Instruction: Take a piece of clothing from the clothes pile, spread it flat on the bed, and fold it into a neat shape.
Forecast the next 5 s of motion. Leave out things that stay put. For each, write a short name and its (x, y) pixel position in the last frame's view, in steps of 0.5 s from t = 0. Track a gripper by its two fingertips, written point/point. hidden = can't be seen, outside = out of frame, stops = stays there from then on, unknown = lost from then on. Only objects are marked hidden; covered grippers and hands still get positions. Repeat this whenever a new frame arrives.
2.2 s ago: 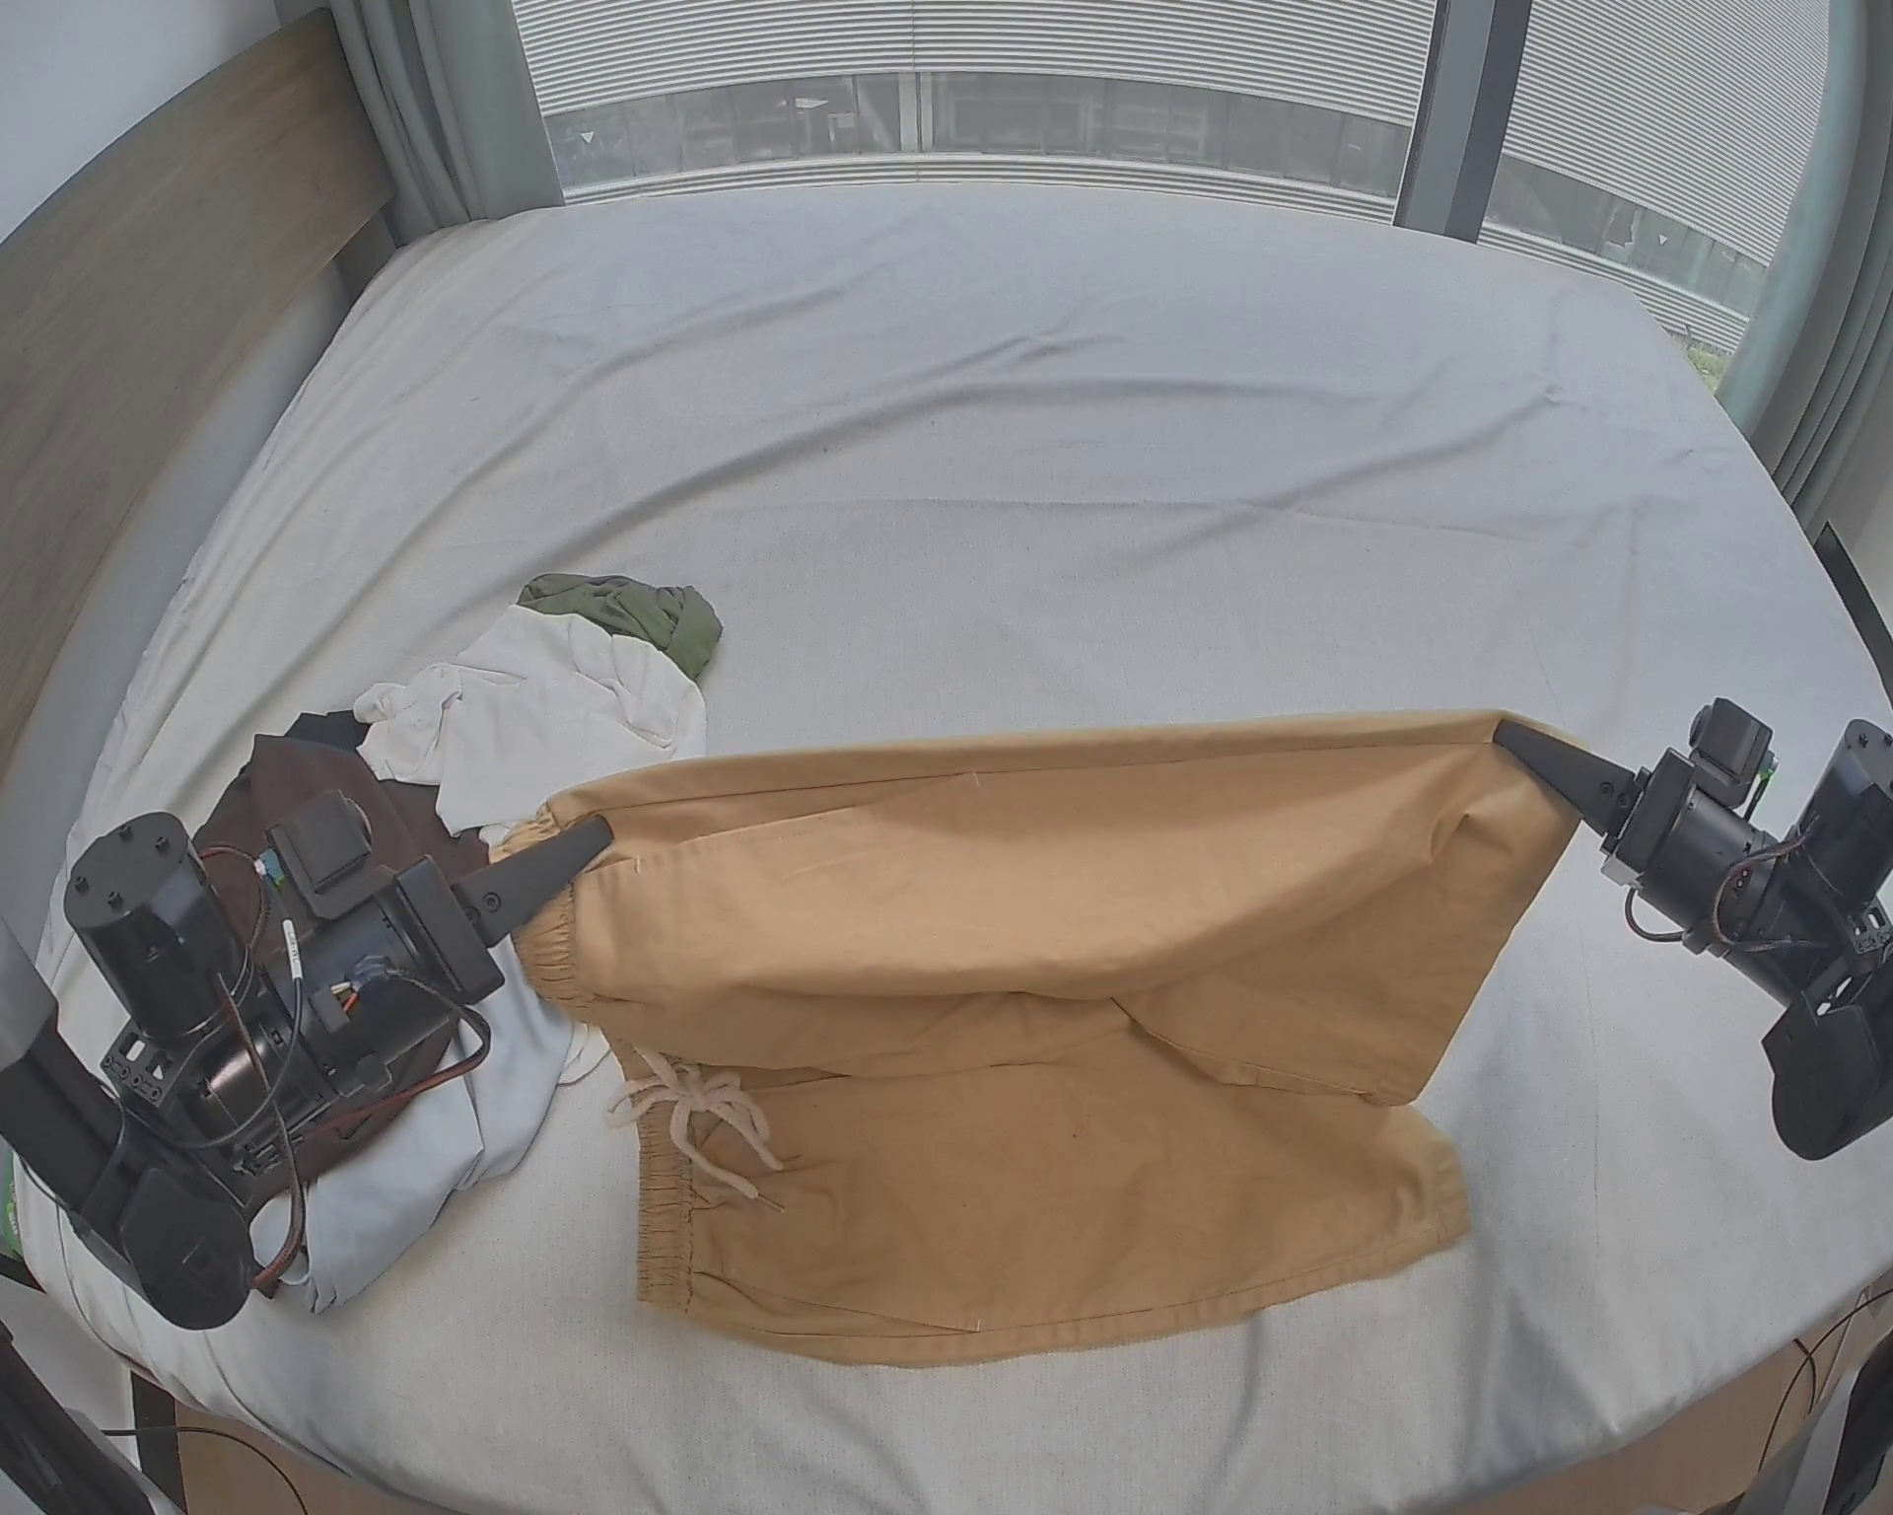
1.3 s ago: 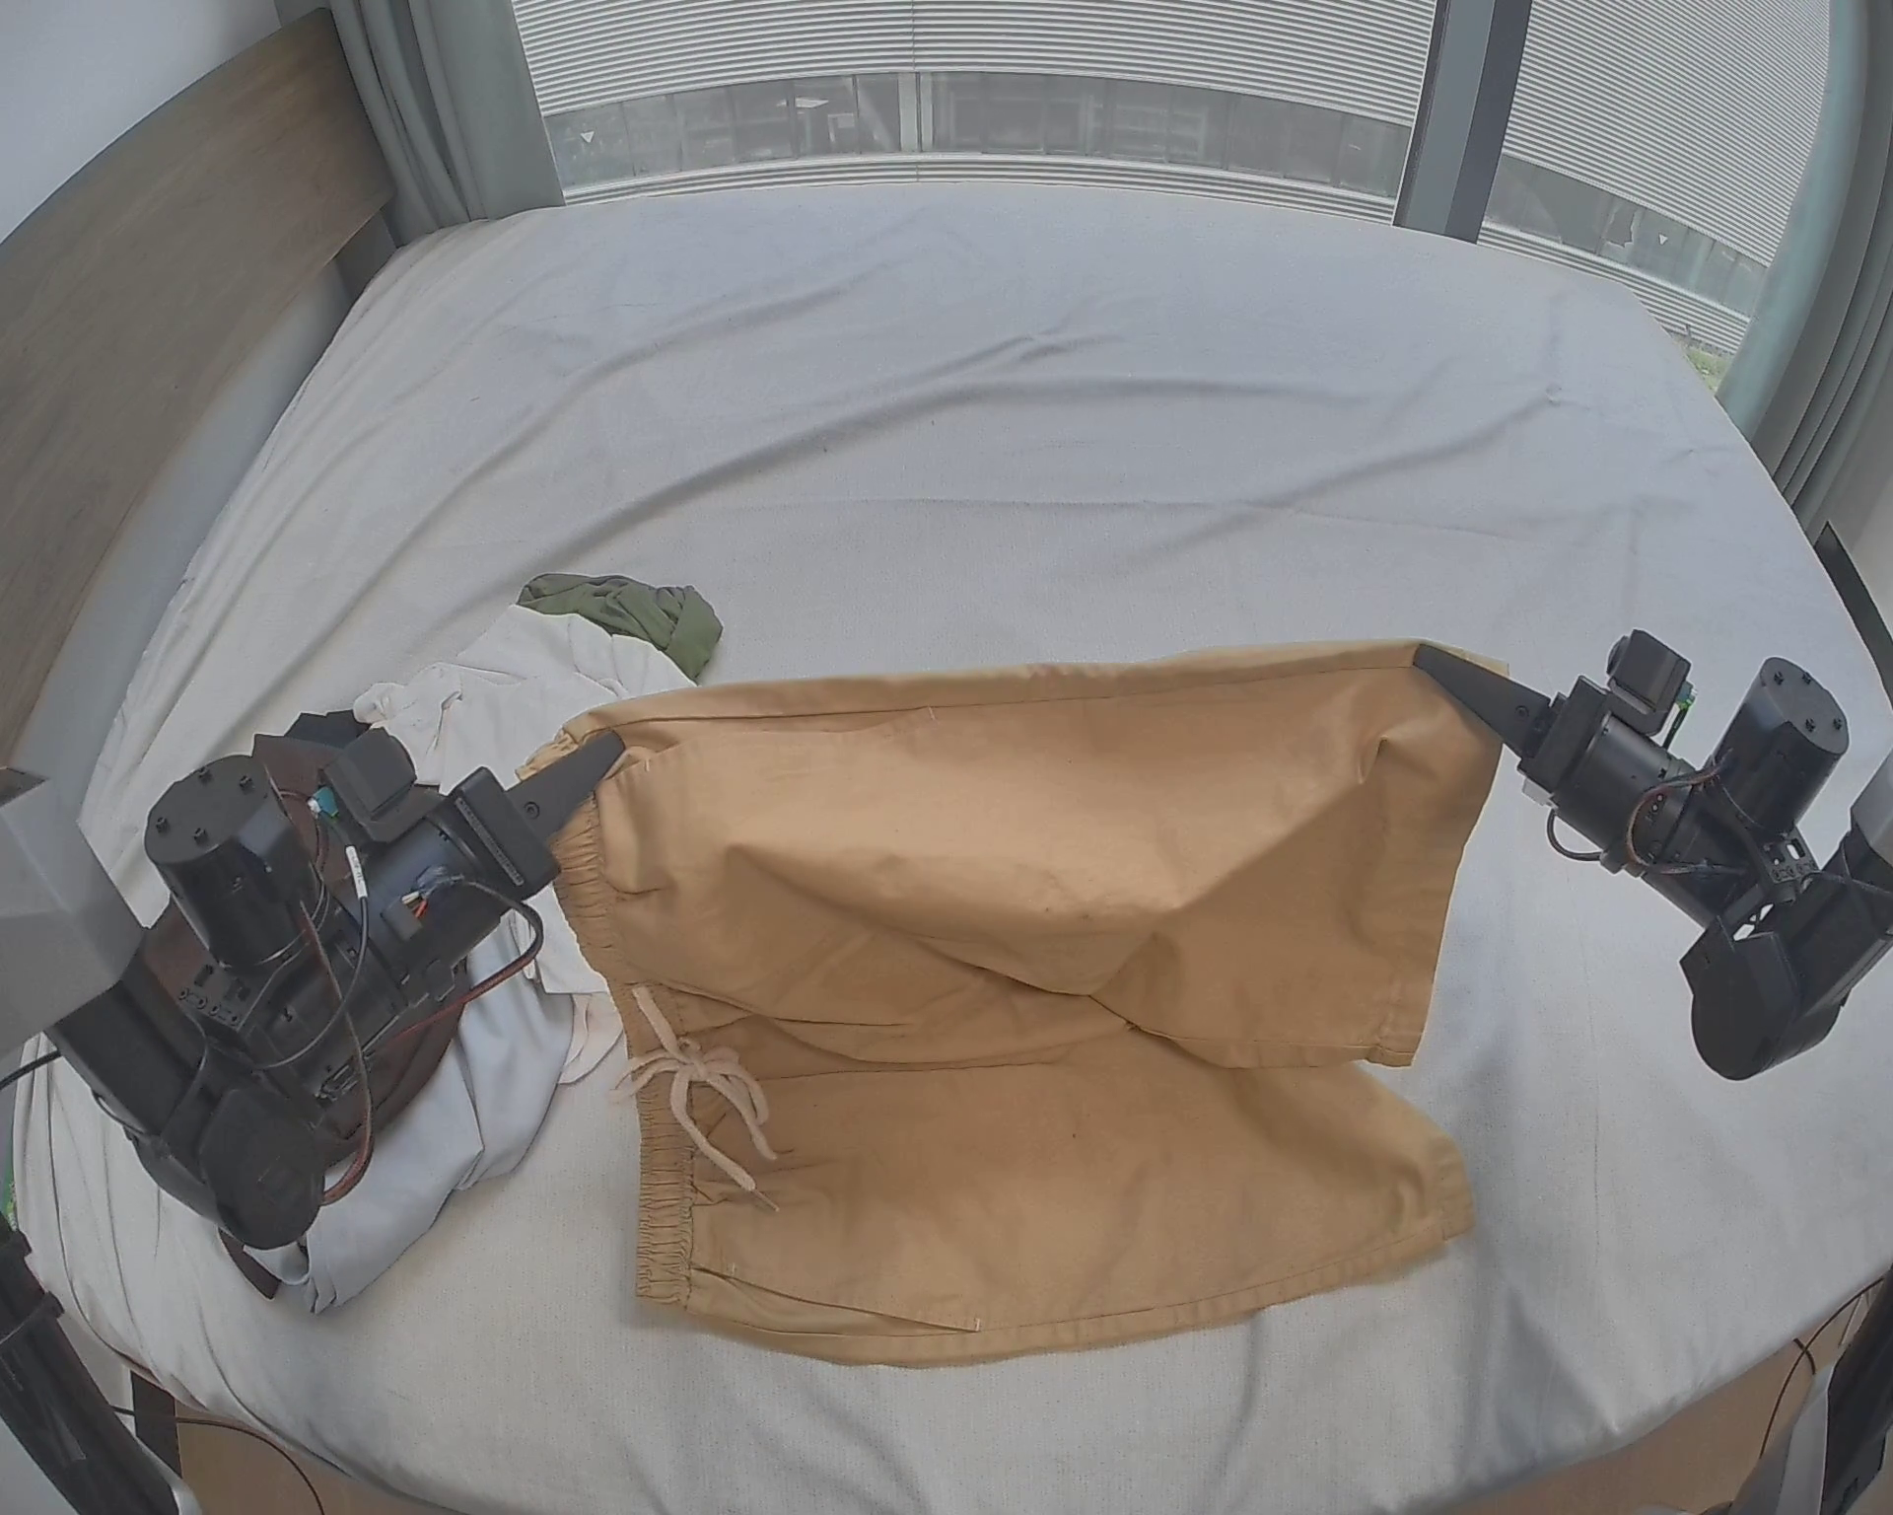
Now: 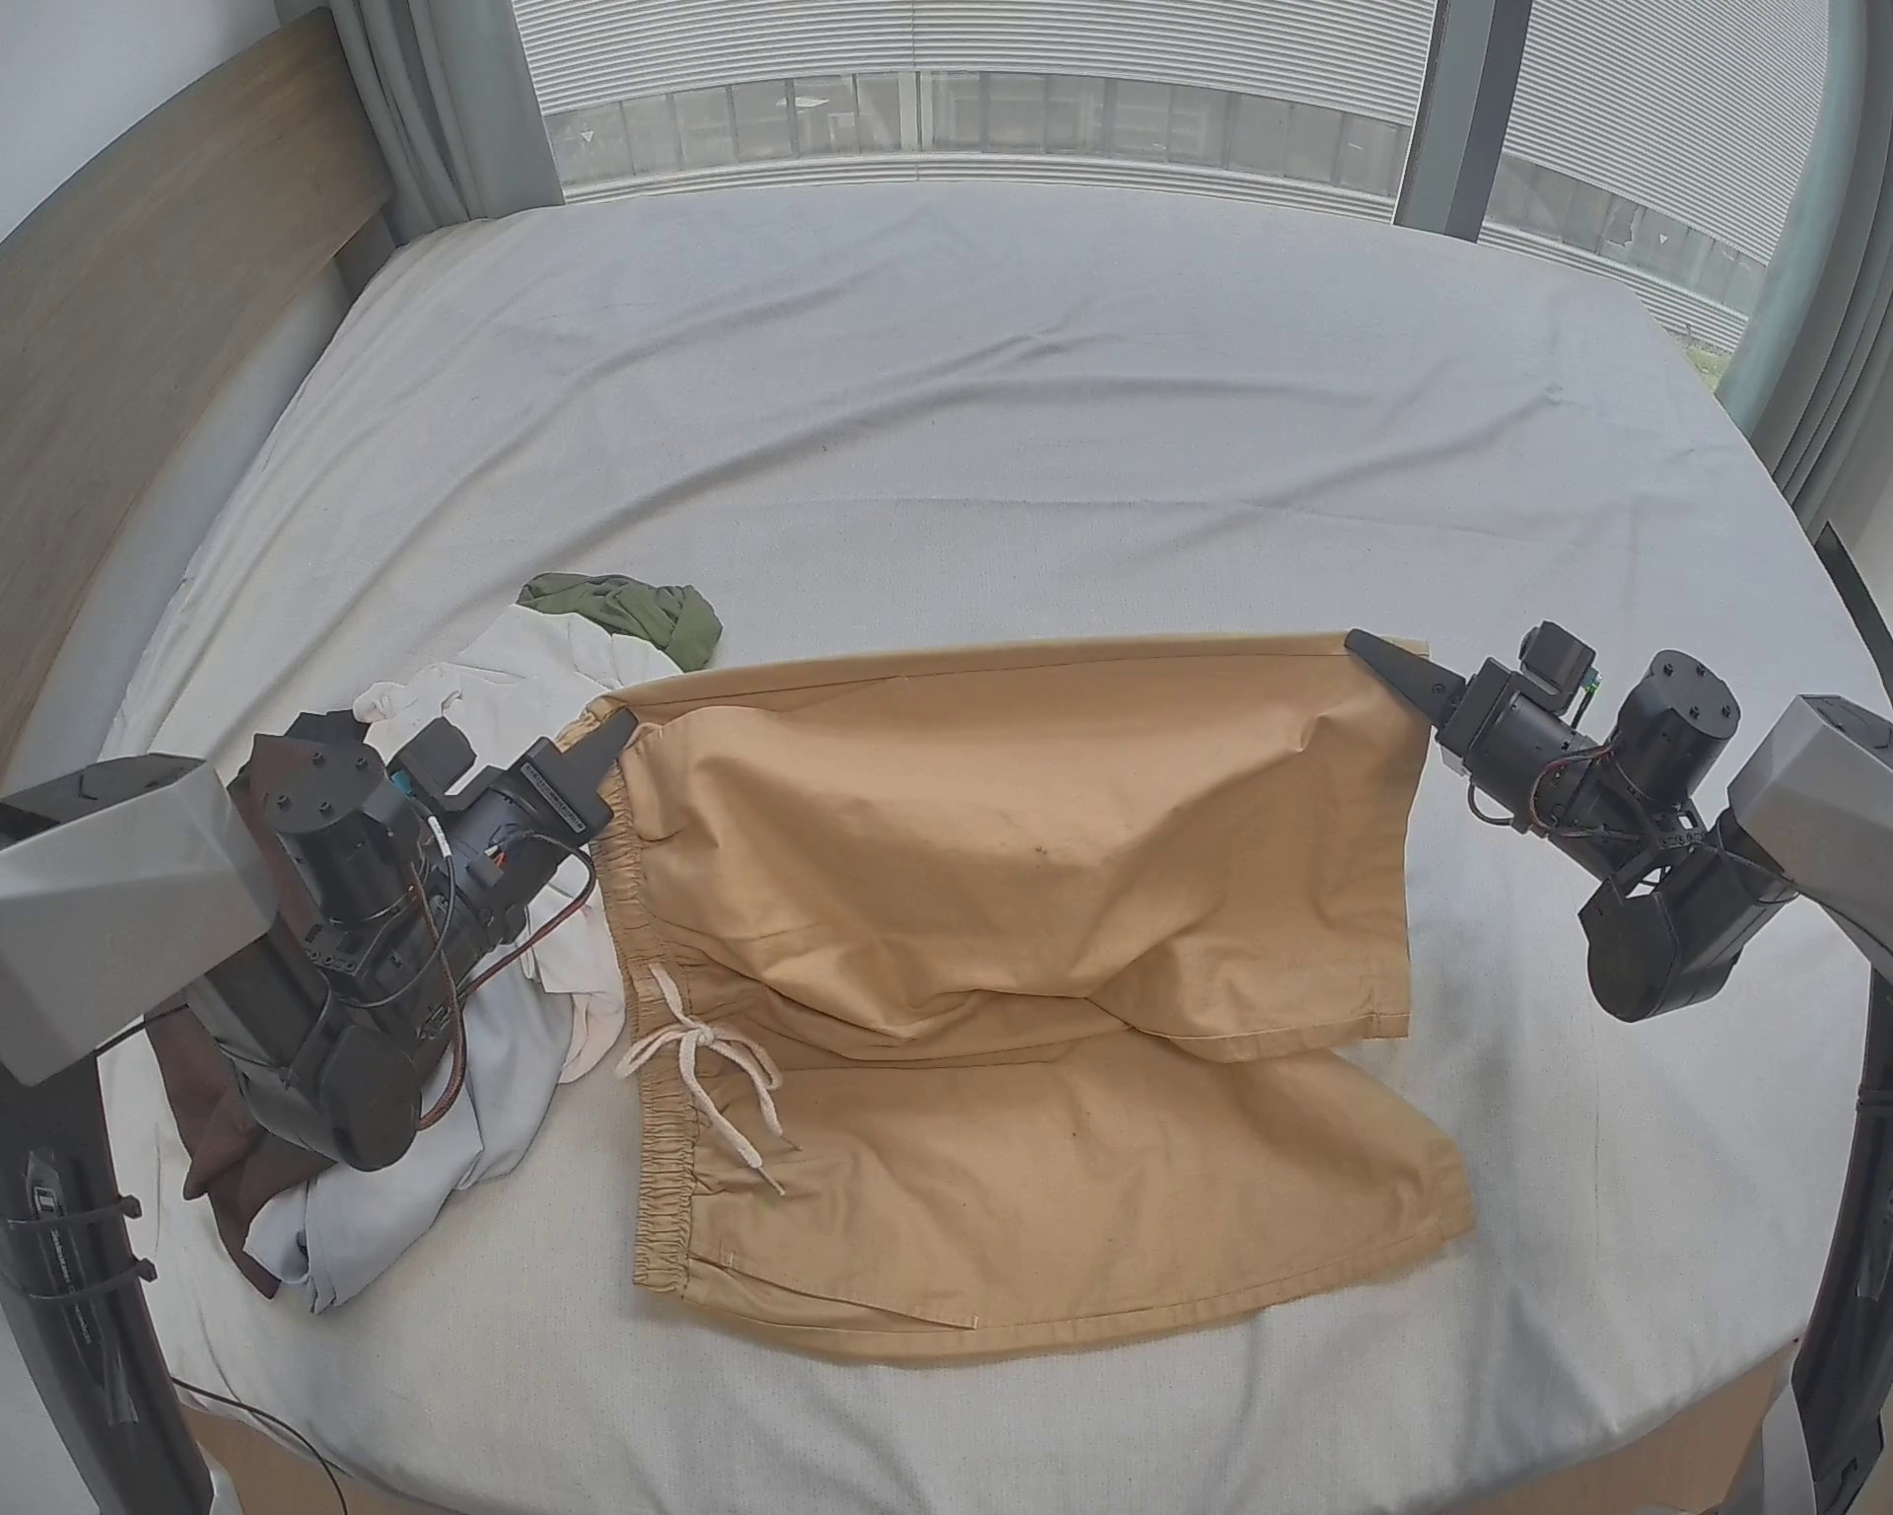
tan drawstring shorts: (1012, 985) (997, 1009) (991, 1030) (991, 1030) (991, 1030) (991, 1030) (986, 1027) (974, 1021) stops
robot's left gripper: (617, 721)/(621, 718) (599, 754)/(662, 701) (594, 819)/(671, 763) (562, 924)/(655, 896) (612, 974)/(708, 970) (646, 1002)/(746, 1003) stops
robot's right gripper: (1360, 630)/(1361, 632) (1345, 628)/(1364, 659) (1351, 796)/(1389, 821) (1380, 923)/(1429, 930) (1366, 1046)/(1426, 1031) (1327, 1125)/(1388, 1107) (1276, 1142)/(1334, 1111) (1225, 1155)/(1278, 1111) (1144, 1223)/(1196, 1173) (1146, 1214)/(1206, 1171) (1214, 1147)/(1278, 1119)

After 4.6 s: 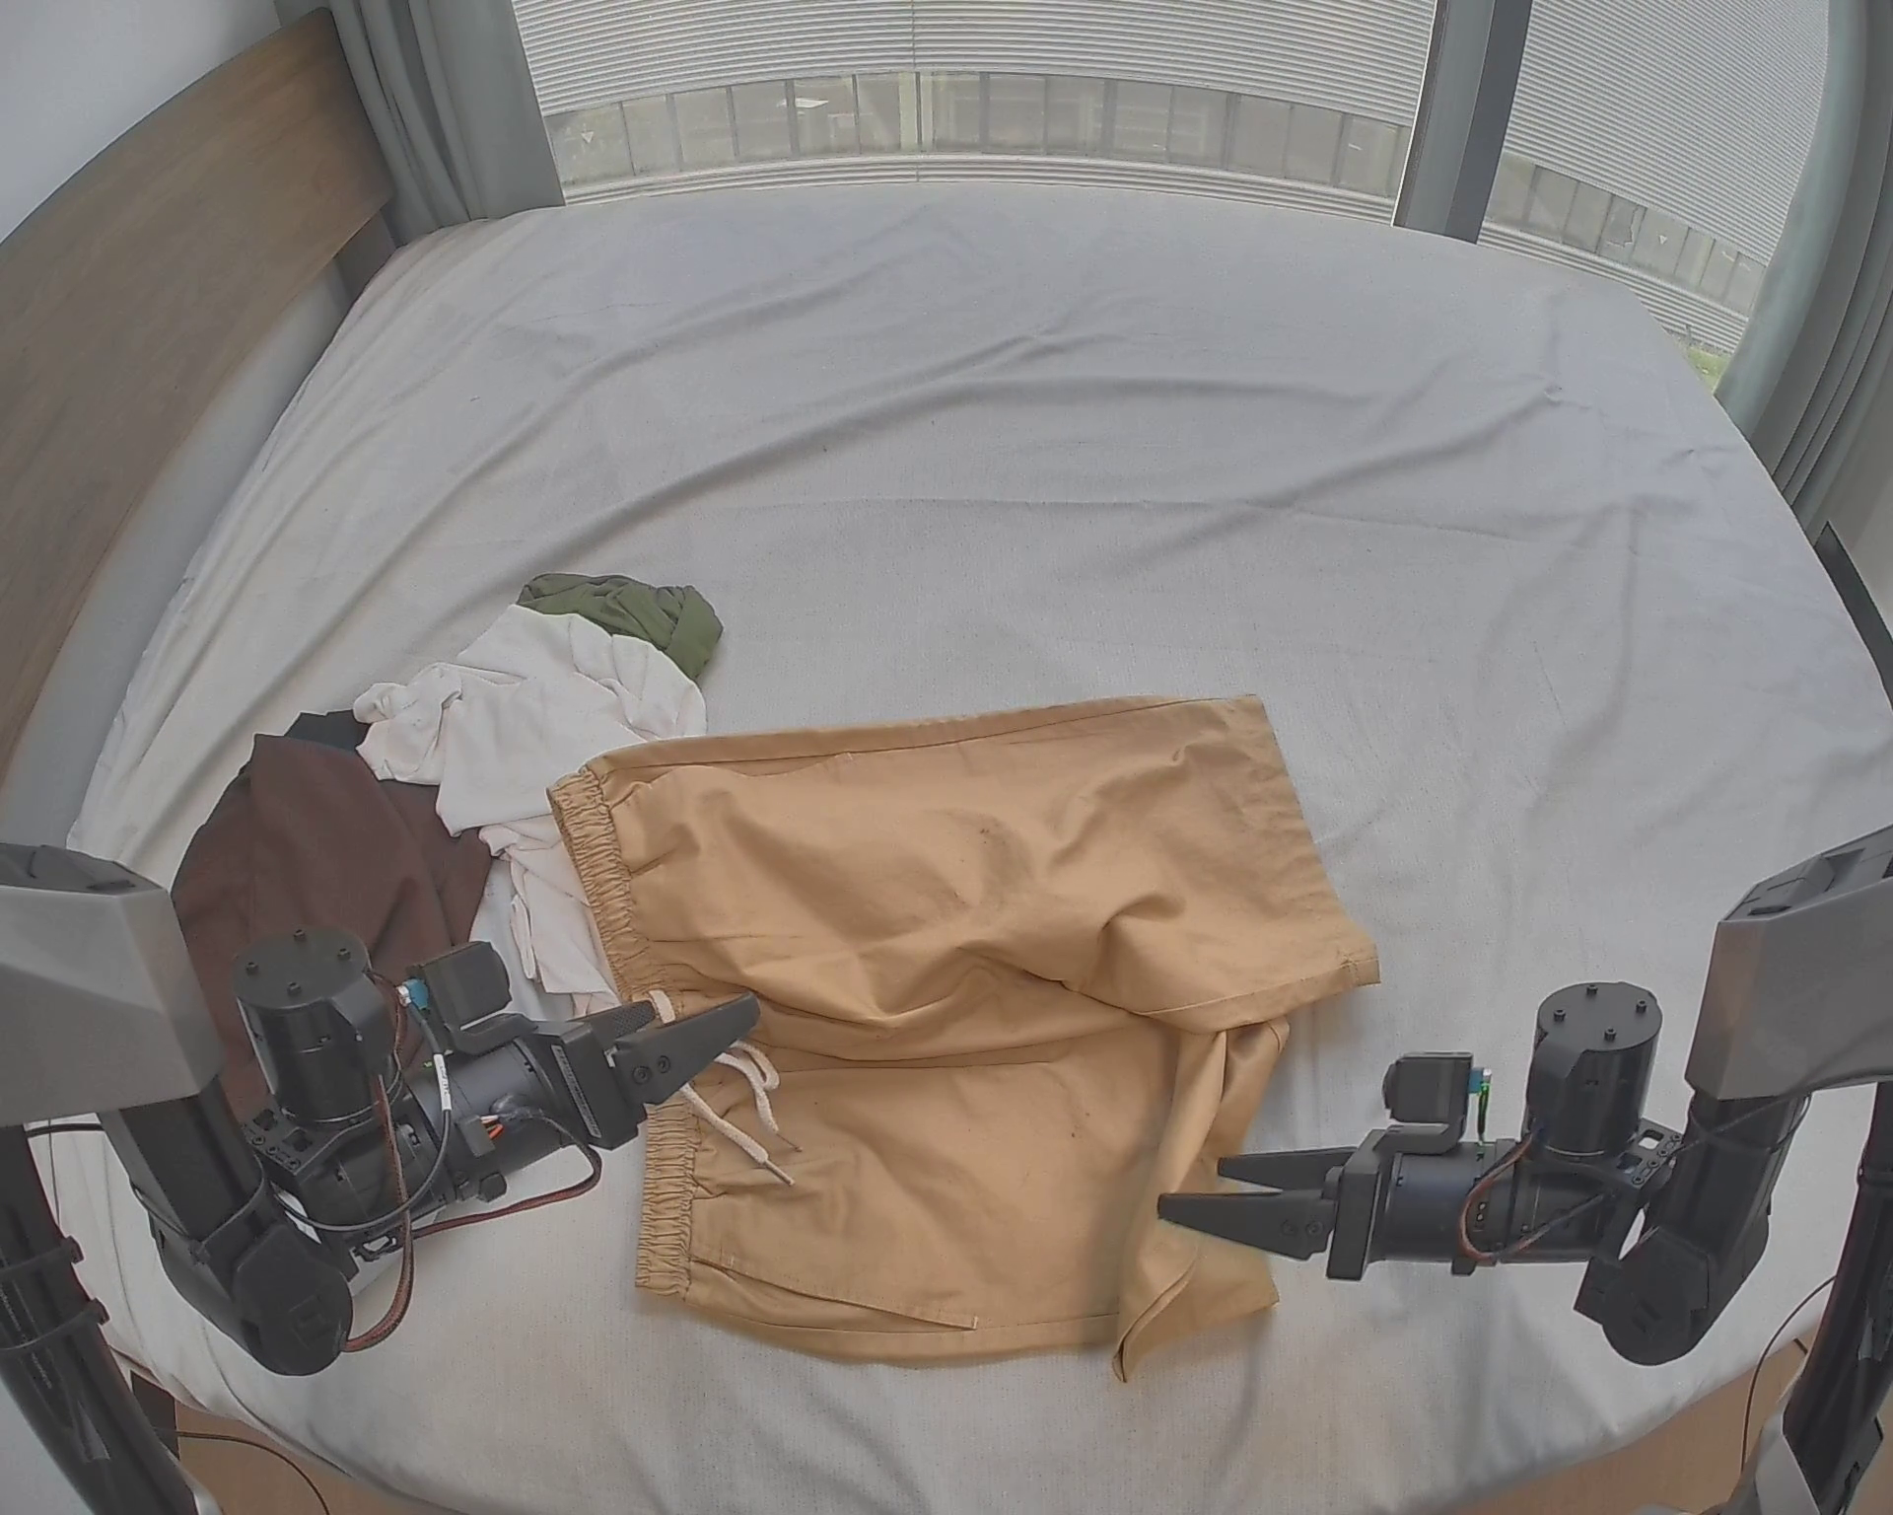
tan drawstring shorts: (964, 1015) (964, 1015) (963, 1015) (964, 1015) (974, 1018) (989, 1024) (995, 1027) stops
robot's left gripper: (650, 1006)/(750, 1006) (654, 1013)/(753, 1013) (654, 1010)/(753, 1011) (653, 1009)/(753, 1009) (656, 1011)/(756, 1011) (658, 1014)/(758, 1015) (658, 1017)/(758, 1018) (658, 1017)/(758, 1018) (658, 1018)/(758, 1019) (657, 1016)/(757, 1017) (642, 1079)/(742, 1082)
robot's right gripper: (1173, 1185)/(1233, 1149) (1212, 1148)/(1278, 1121) (1203, 1129)/(1264, 1109) (1237, 1107)/(1241, 1106) (1334, 1043)/(1338, 1042) (1382, 1032)/(1386, 1031) (1413, 1001)/(1417, 1000) (1384, 996)/(1442, 978) (1343, 1035)/(1398, 1038) (1391, 934)/(1424, 955) (1459, 852)/(1492, 876)

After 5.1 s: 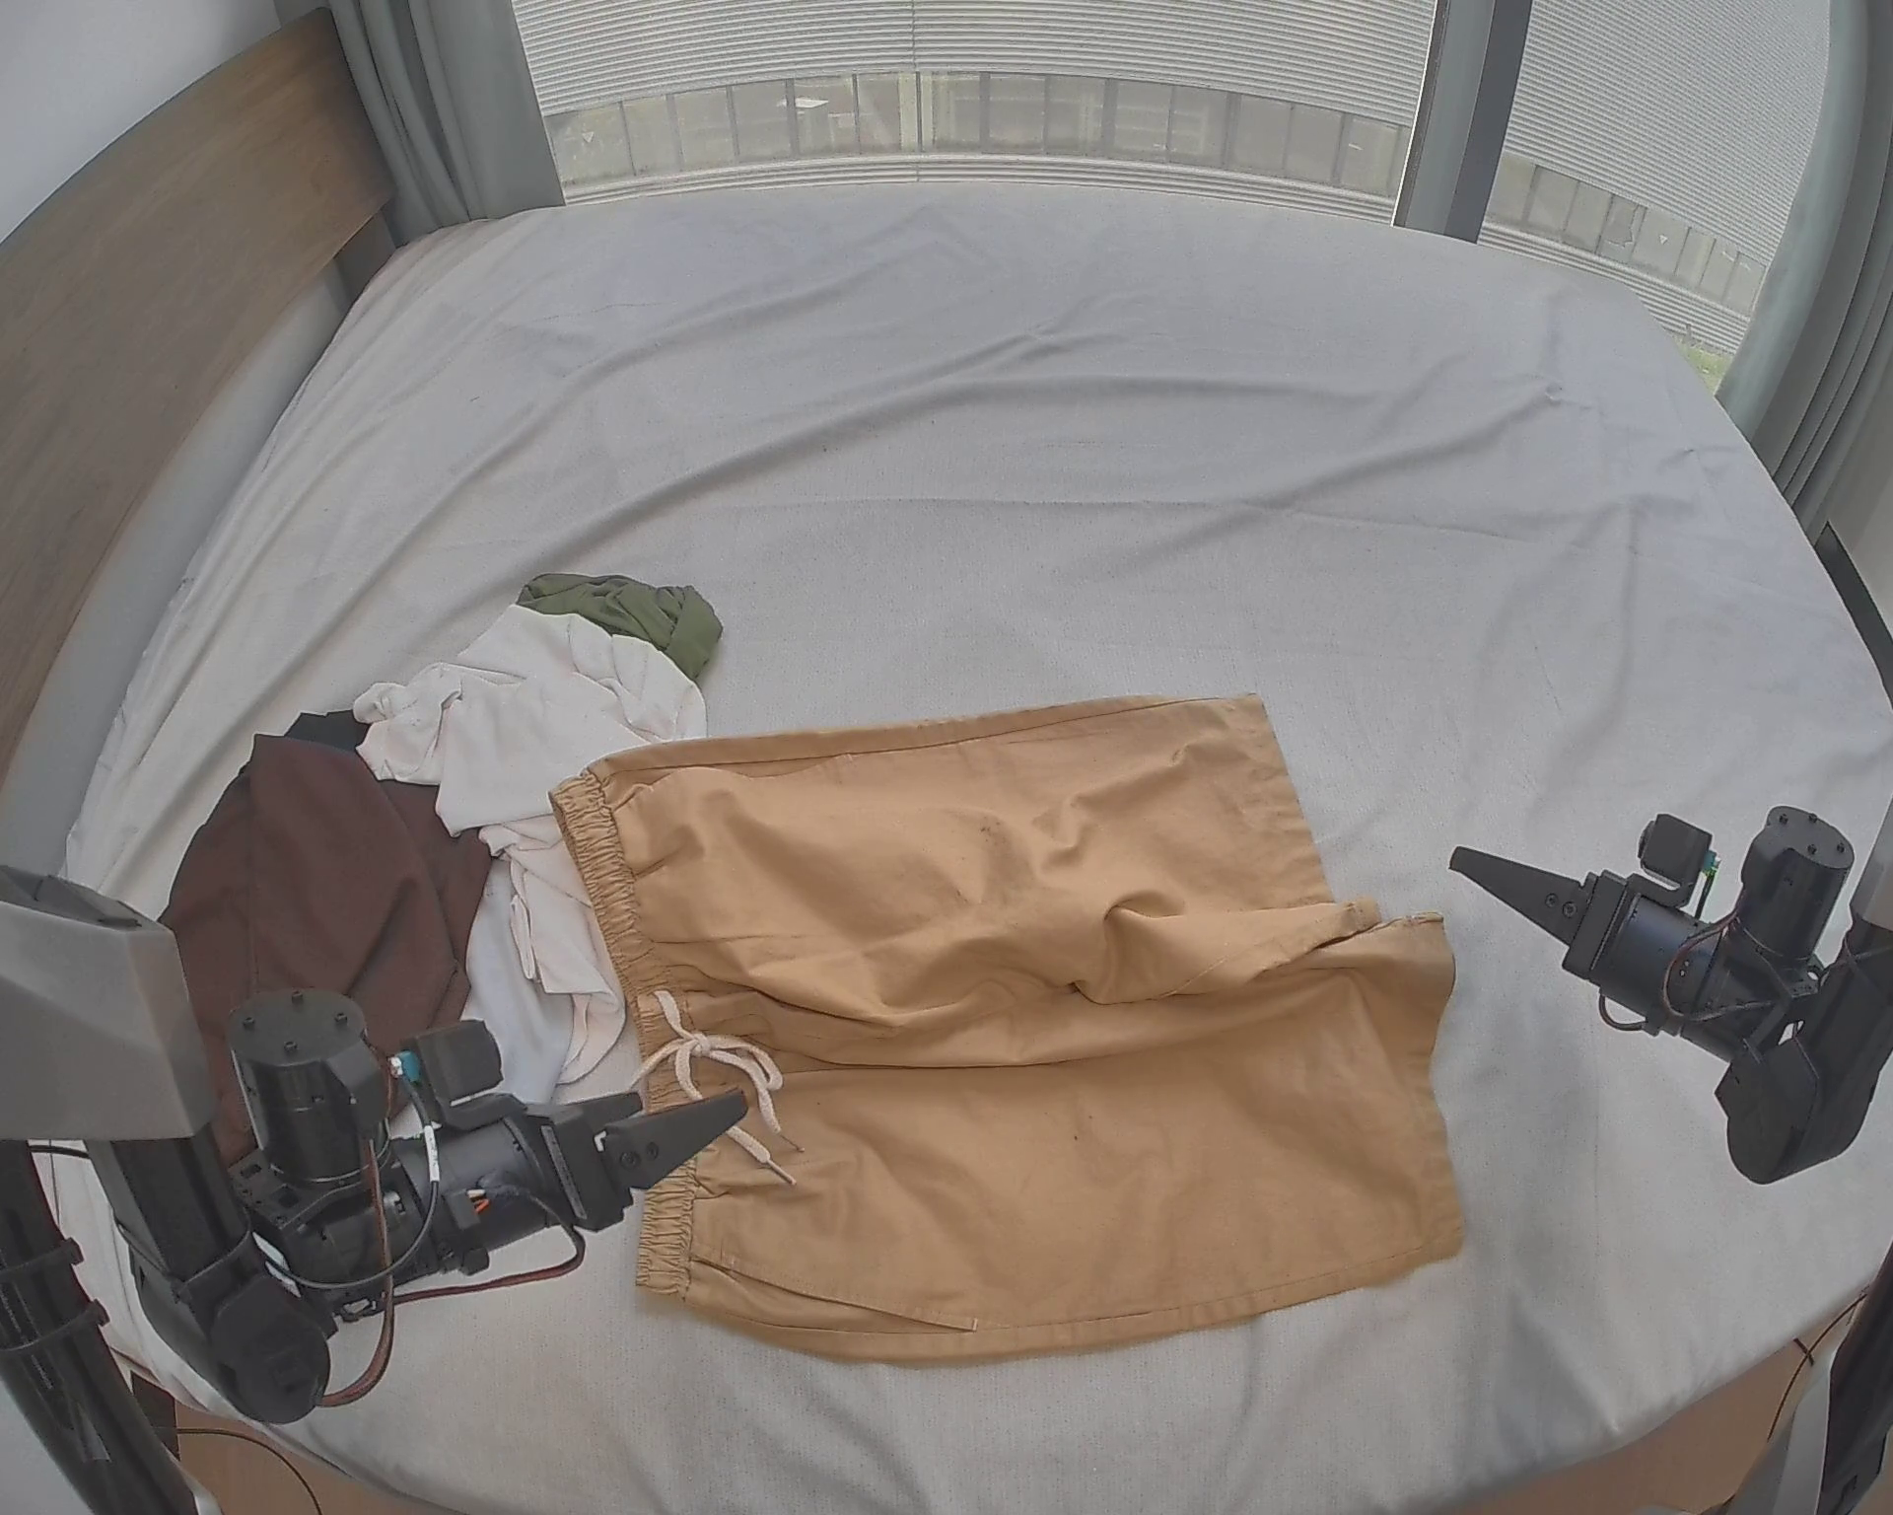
robot's left gripper: (634, 1113)/(735, 1117) (605, 1196)/(705, 1192) (625, 1267)/(725, 1259) (643, 1285)/(721, 1279) (684, 1282)/(691, 1281) (683, 1287)/(691, 1287) (684, 1287)/(691, 1286) (682, 1285)/(690, 1285) (680, 1282)/(687, 1282) (640, 1251)/(647, 1250) (638, 1253)/(645, 1253)
robot's right gripper: (1460, 849)/(1493, 870) (1385, 947)/(1430, 930) (1368, 970)/(1415, 952) (1365, 977)/(1412, 956) (1372, 1026)/(1424, 1000) (1421, 1125)/(1483, 1092) (1413, 1238)/(1476, 1203) (1387, 1257)/(1450, 1222) (1415, 1220)/(1419, 1217) (1407, 1235)/(1412, 1232) (1362, 1288)/(1427, 1246)

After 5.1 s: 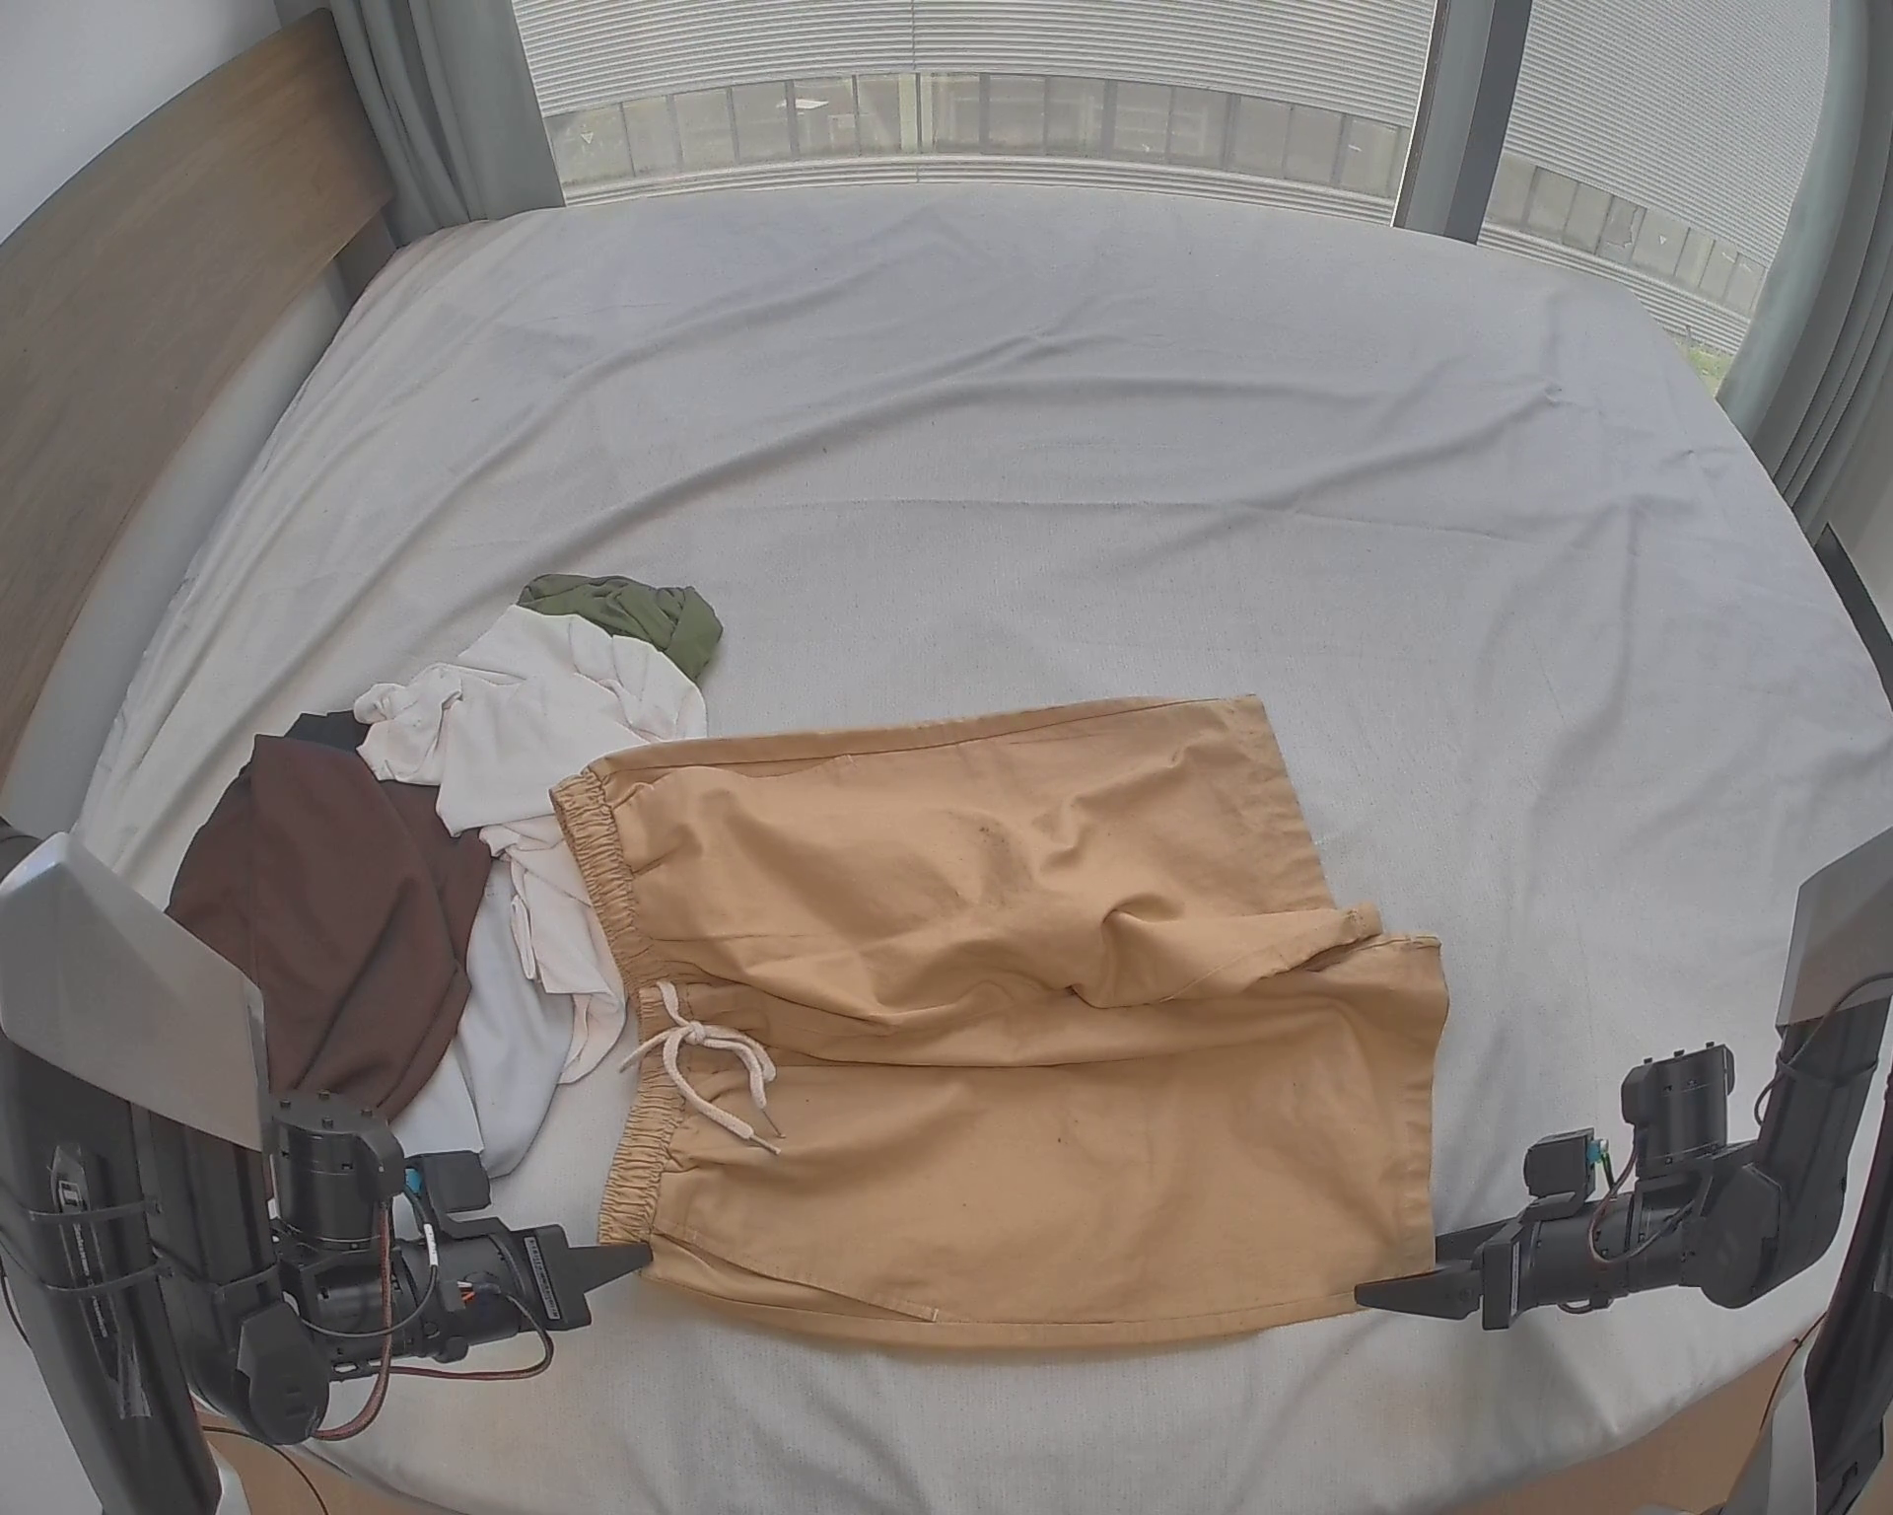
tan drawstring shorts: (1000, 1027) (997, 1030) (991, 1040) (985, 1051) (979, 1030) (955, 962) (964, 937) (973, 912) (979, 894) (997, 876) (994, 855)
robot's left gripper: (638, 1254)/(645, 1253) (620, 1238)/(627, 1237) (594, 1288)/(601, 1287) (587, 1286)/(593, 1285) (552, 1191)/(557, 1190) (529, 1110)/(533, 1109) (533, 997)/(537, 995) (519, 945)/(522, 943) (516, 906)/(520, 903) (529, 911)/(532, 907) (512, 864)/(515, 859)
robot's right gripper: (1360, 1291)/(1422, 1249) (1390, 1281)/(1394, 1278) (1391, 1300)/(1395, 1297) (1386, 1313)/(1389, 1309) (1392, 1178)/(1395, 1175) (1406, 976)/(1409, 973) (1408, 871)/(1411, 870) (1400, 845)/(1402, 845) (1384, 730)/(1386, 731) (1355, 631)/(1358, 633) (1290, 592)/(1293, 594)

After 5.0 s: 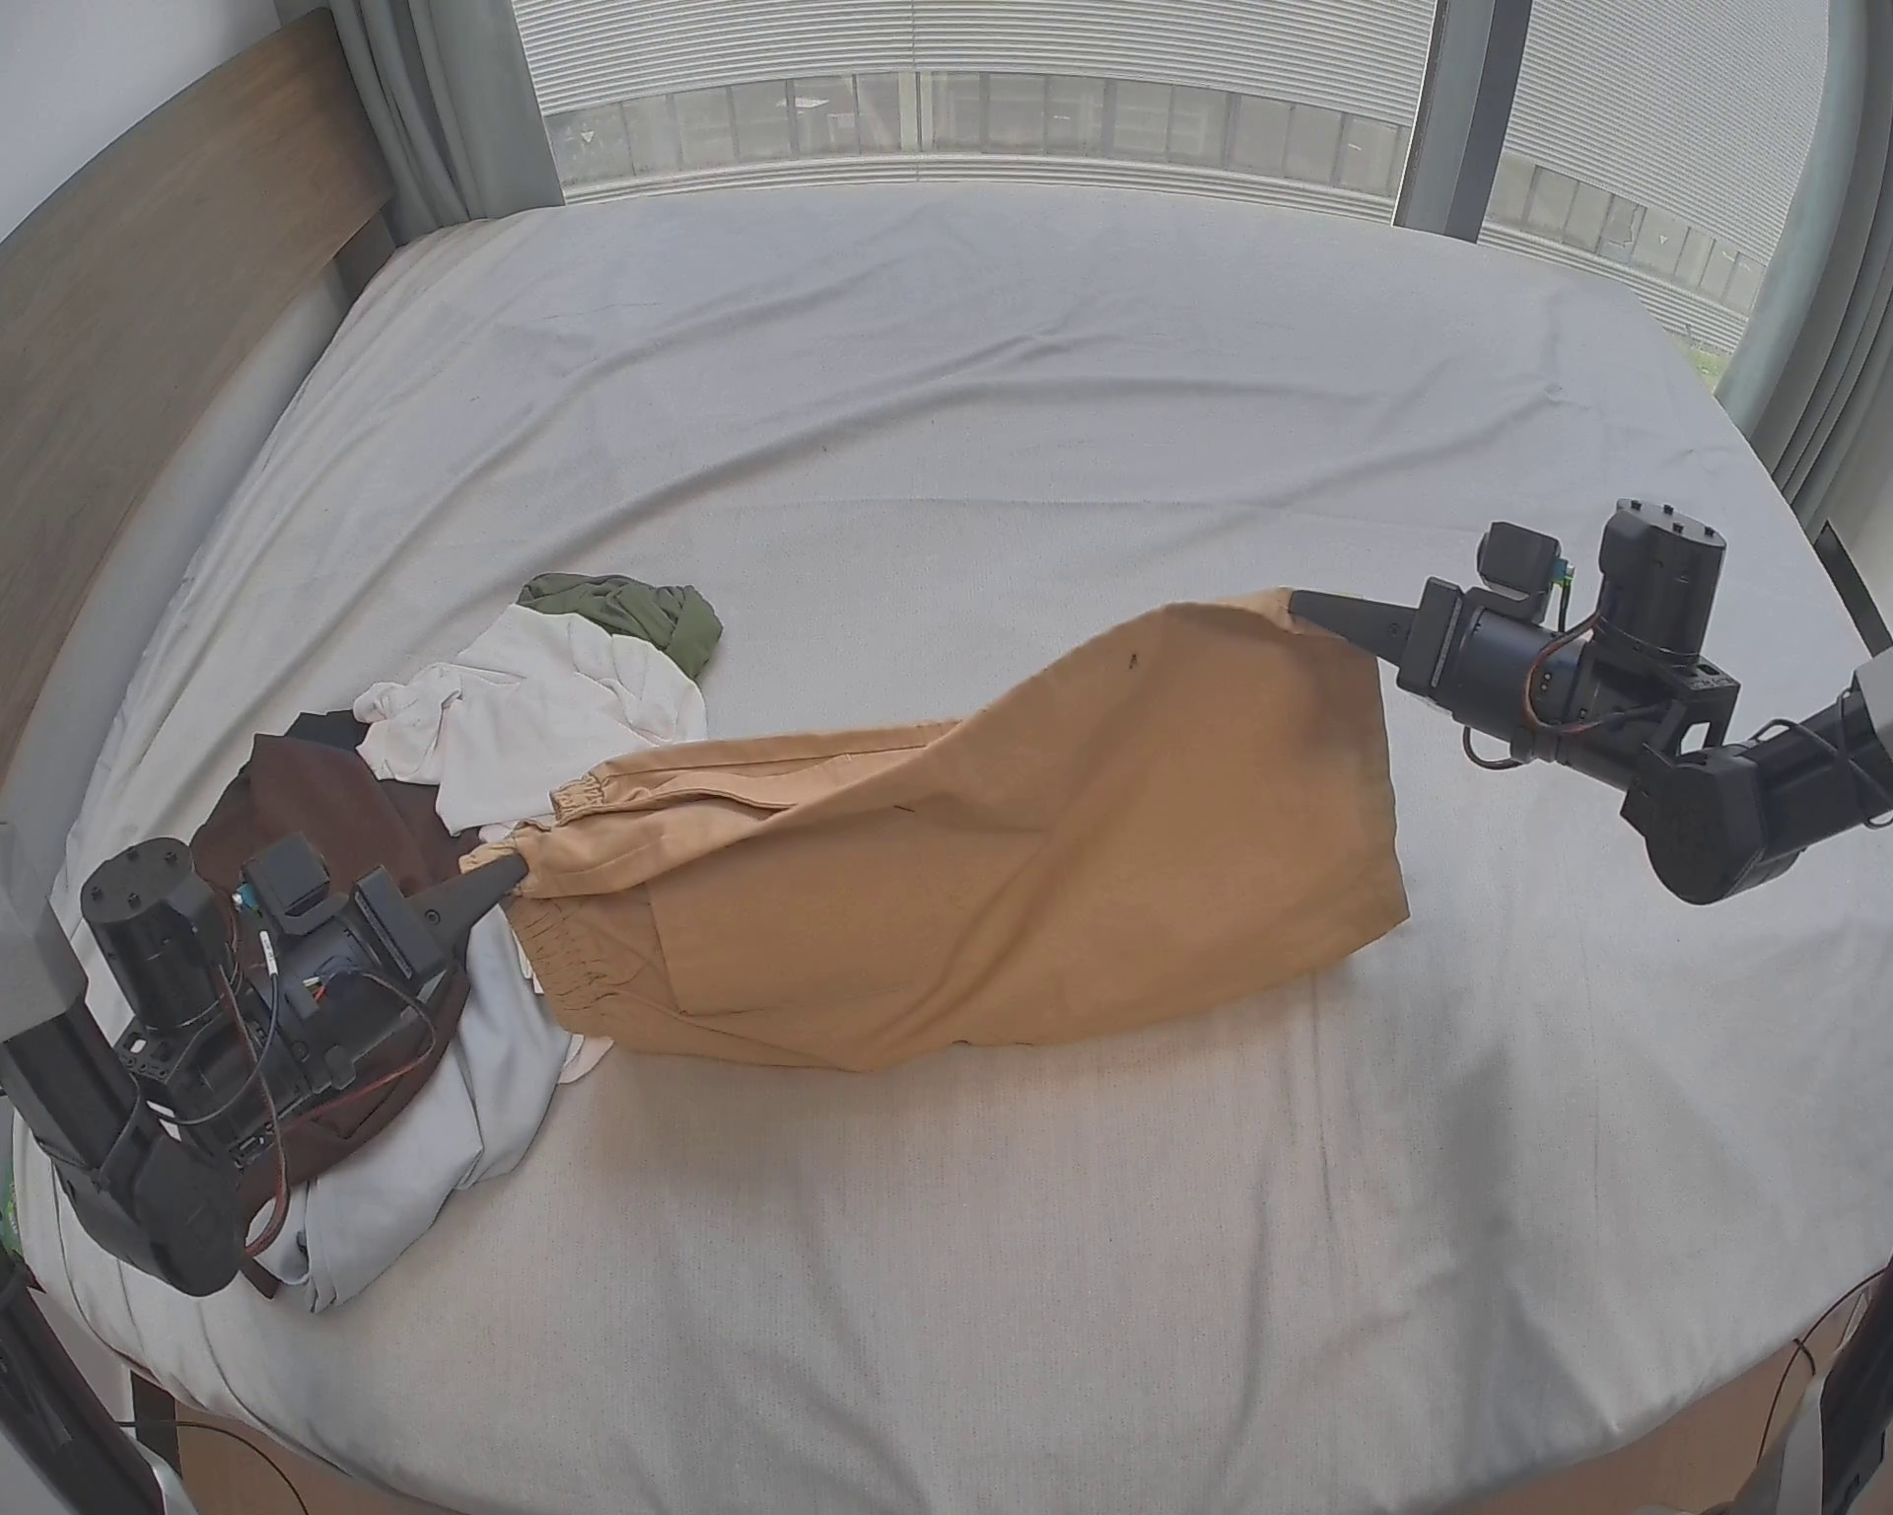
tan drawstring shorts: (994, 855) (985, 849) (979, 852) (961, 882) (961, 882) (961, 882) (961, 882) (961, 882) (961, 882) (961, 879) (974, 897)
robot's left gripper: (512, 864)/(515, 859) (540, 831)/(544, 825) (553, 813)/(558, 805) (494, 805)/(539, 714) (524, 844)/(570, 765) (523, 913)/(597, 889) (529, 925)/(608, 911) stops
robot's right gripper: (1290, 592)/(1293, 594) (1253, 592)/(1257, 594) (1250, 605)/(1254, 607) (1225, 592)/(1296, 625) (1278, 812)/(1350, 839) (1295, 912)/(1369, 923) (1266, 972)/(1343, 981) (1227, 976)/(1310, 984) (1211, 915)/(1295, 929) (1174, 896)/(1257, 910) (1223, 925)/(1228, 926)

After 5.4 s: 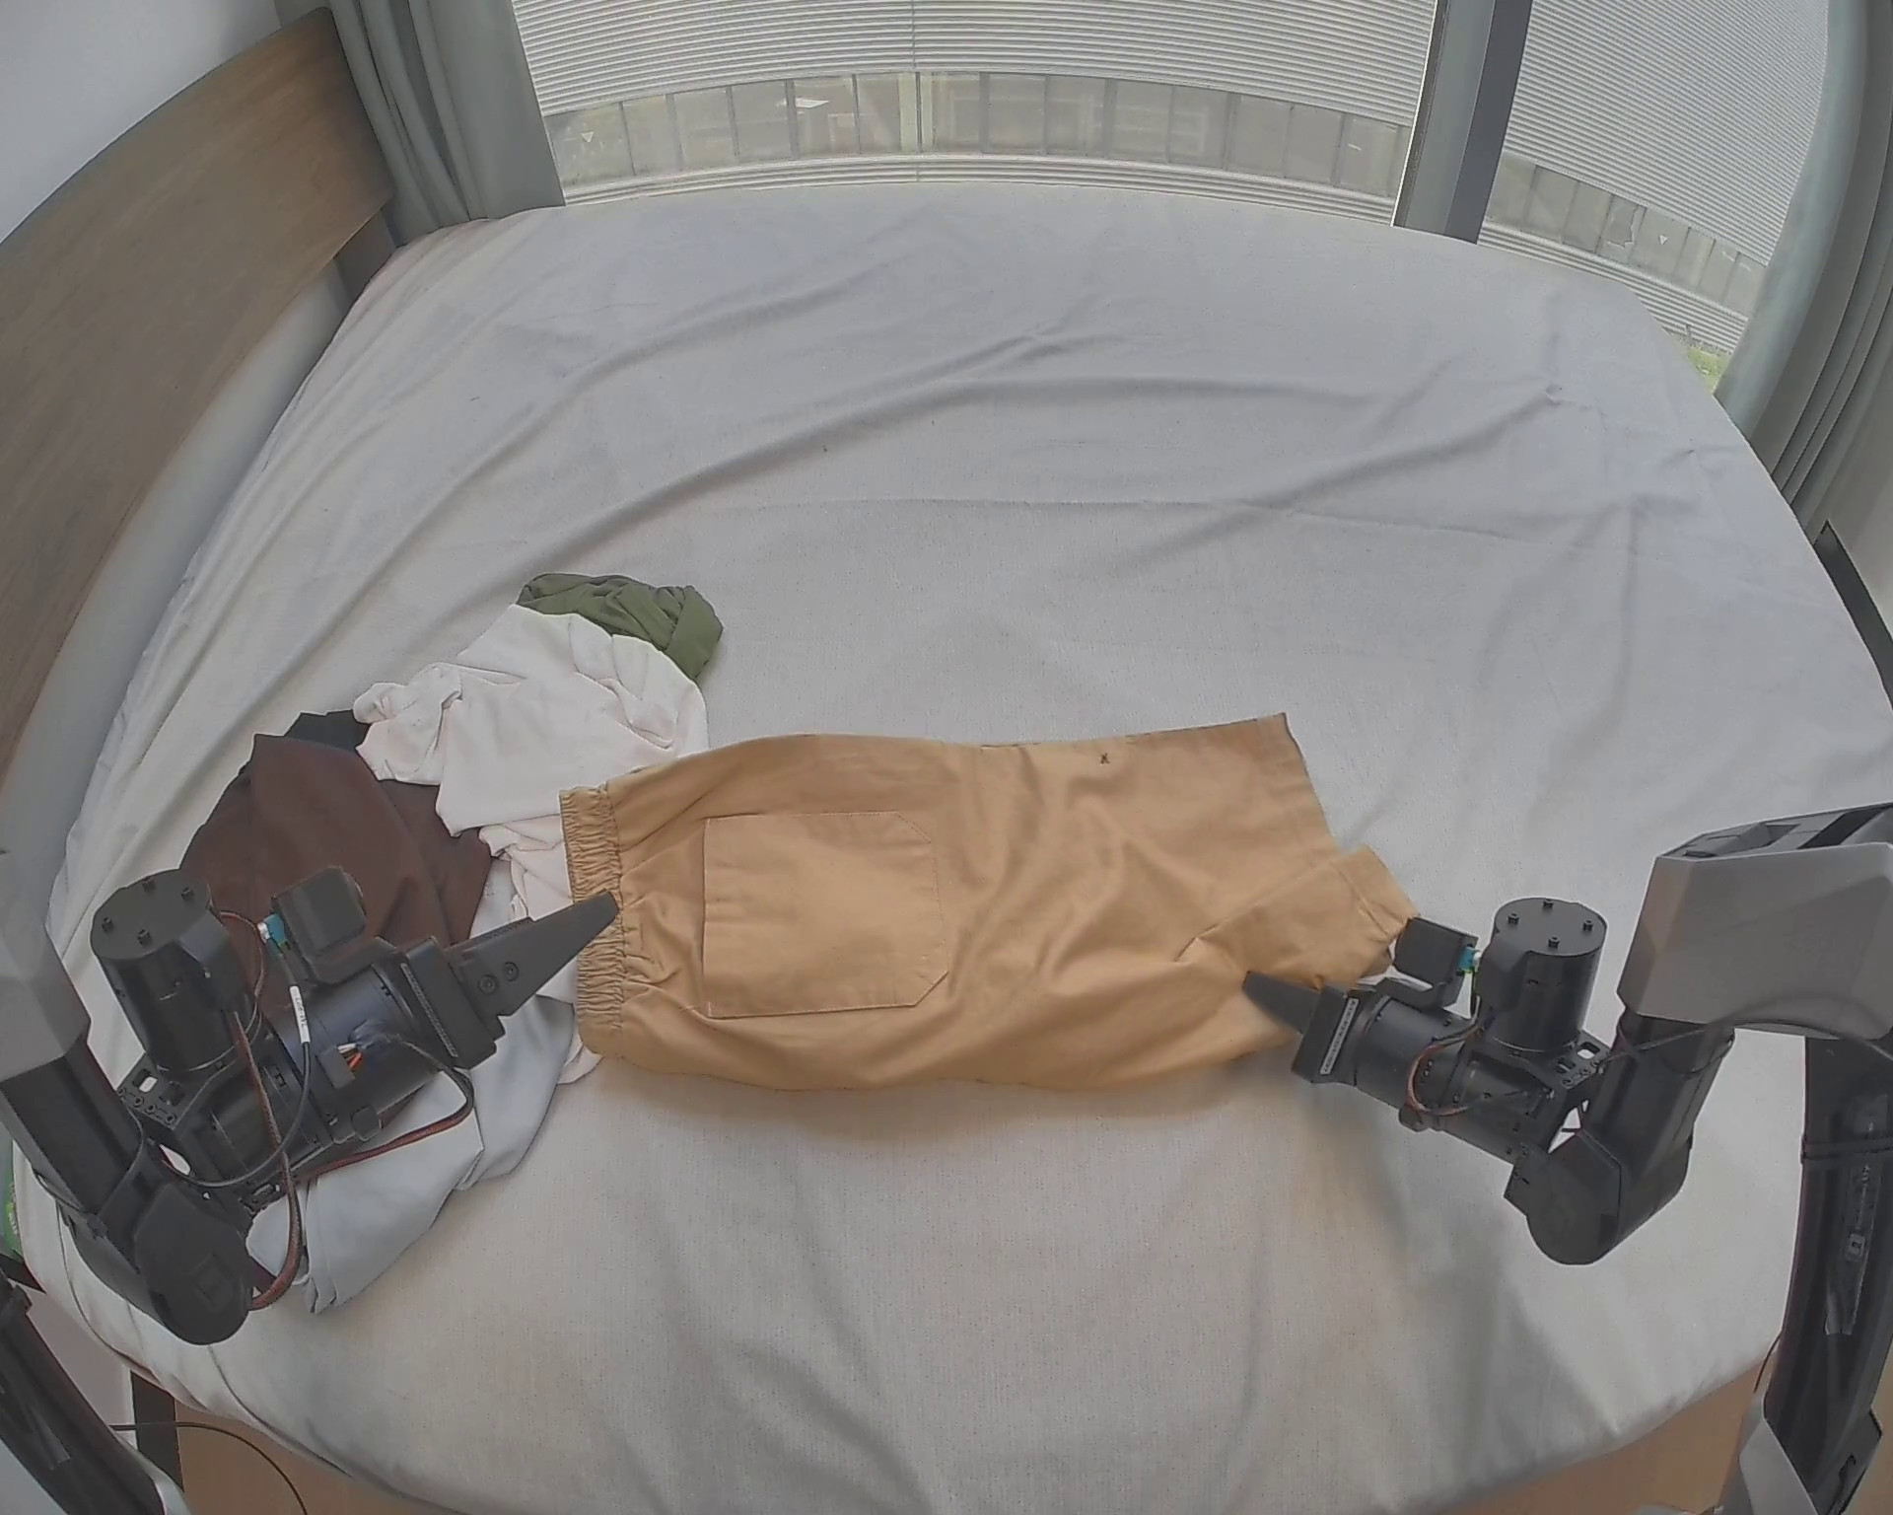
tan drawstring shorts: (985, 911) (1051, 982) (1105, 1040) (1112, 1047) (1112, 1047) (1112, 1047) (1112, 1047) (1112, 1047) (1109, 1046) (1083, 1045) (1003, 1059)
robot's left gripper: (531, 923)/(607, 904) (533, 926)/(609, 907) (542, 936)/(619, 918) (553, 953)/(631, 936) (607, 1042)/(692, 1029) (663, 1118)/(754, 1104) (713, 1126)/(797, 1088) (738, 1079)/(800, 1007) (751, 1049)/(782, 1012) (715, 1017)/(724, 1007) (591, 1025)/(600, 1017)
robot's right gripper: (1258, 979)/(1263, 979) (1332, 1089)/(1338, 1088) (1381, 1150)/(1388, 1149) (1280, 1263)/(1378, 1229) (1176, 1326)/(1260, 1253) (1143, 1249)/(1222, 1169) (1152, 1225)/(1230, 1144) (1151, 1227)/(1229, 1145) (1149, 1234)/(1226, 1151) stops

